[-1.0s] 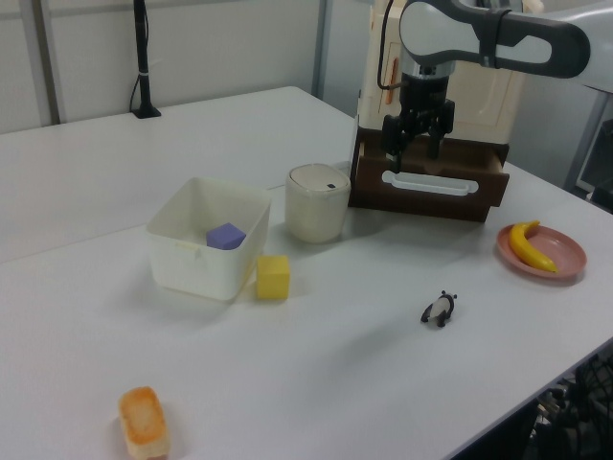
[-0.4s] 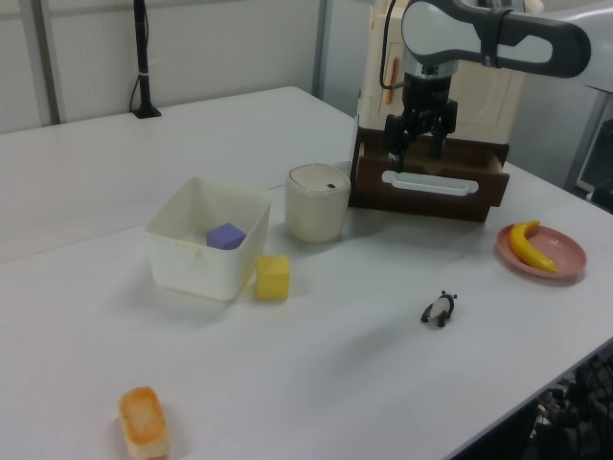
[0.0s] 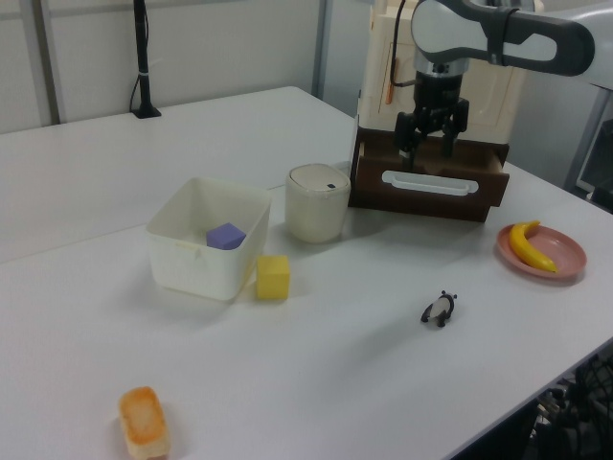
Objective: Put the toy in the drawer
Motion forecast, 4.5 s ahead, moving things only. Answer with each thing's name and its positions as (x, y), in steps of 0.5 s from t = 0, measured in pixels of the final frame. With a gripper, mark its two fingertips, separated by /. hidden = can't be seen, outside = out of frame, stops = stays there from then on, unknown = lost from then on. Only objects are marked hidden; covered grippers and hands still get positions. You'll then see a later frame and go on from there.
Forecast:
black and white toy panda: (440, 310) (440, 310) (440, 310) (440, 310) (439, 309) (453, 319) (444, 287) (425, 228) (417, 151) (438, 165)
gripper: (444, 156)/(408, 168) (466, 183)/(430, 194) (473, 241)/(438, 253) (462, 285)/(429, 298) (454, 296)/(427, 306) (447, 304)/(433, 309) (442, 294)/(430, 298) (418, 214)/(407, 217) (414, 134)/(402, 136) (434, 109)/(413, 110)

